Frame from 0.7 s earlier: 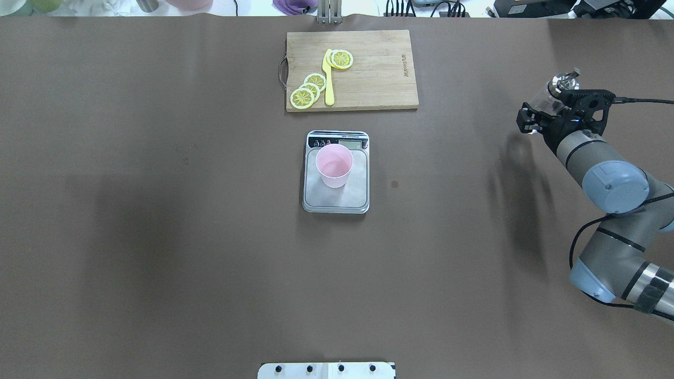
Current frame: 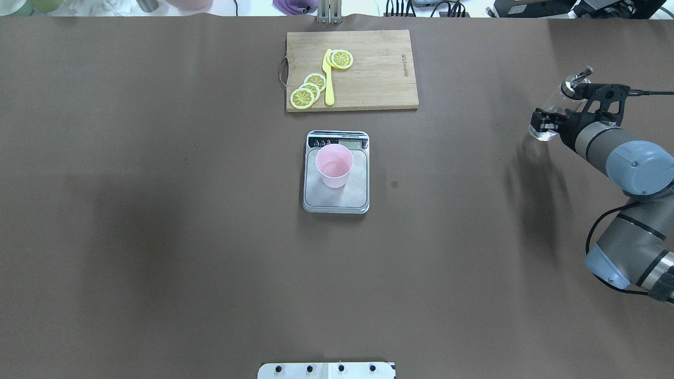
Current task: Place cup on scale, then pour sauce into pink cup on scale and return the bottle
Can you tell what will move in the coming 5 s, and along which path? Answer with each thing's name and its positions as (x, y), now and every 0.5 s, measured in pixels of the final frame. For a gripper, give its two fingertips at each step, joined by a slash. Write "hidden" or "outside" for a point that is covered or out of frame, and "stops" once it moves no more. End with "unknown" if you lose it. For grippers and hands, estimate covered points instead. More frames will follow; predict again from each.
robot's right gripper: (536, 112)/(562, 112) (540, 111)/(566, 111) (540, 111)/(567, 111) (538, 114)/(564, 115) (537, 114)/(563, 116) (537, 114)/(563, 115) (534, 114)/(568, 116) (535, 115)/(572, 117) (544, 125)/(582, 126) (565, 143)/(605, 143) (603, 134)/(643, 137)

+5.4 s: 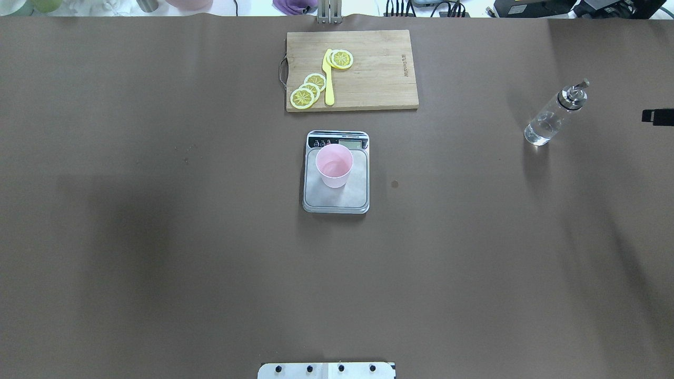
robot's right gripper: (644, 115)/outside outside outside outside outside outside outside outside stops

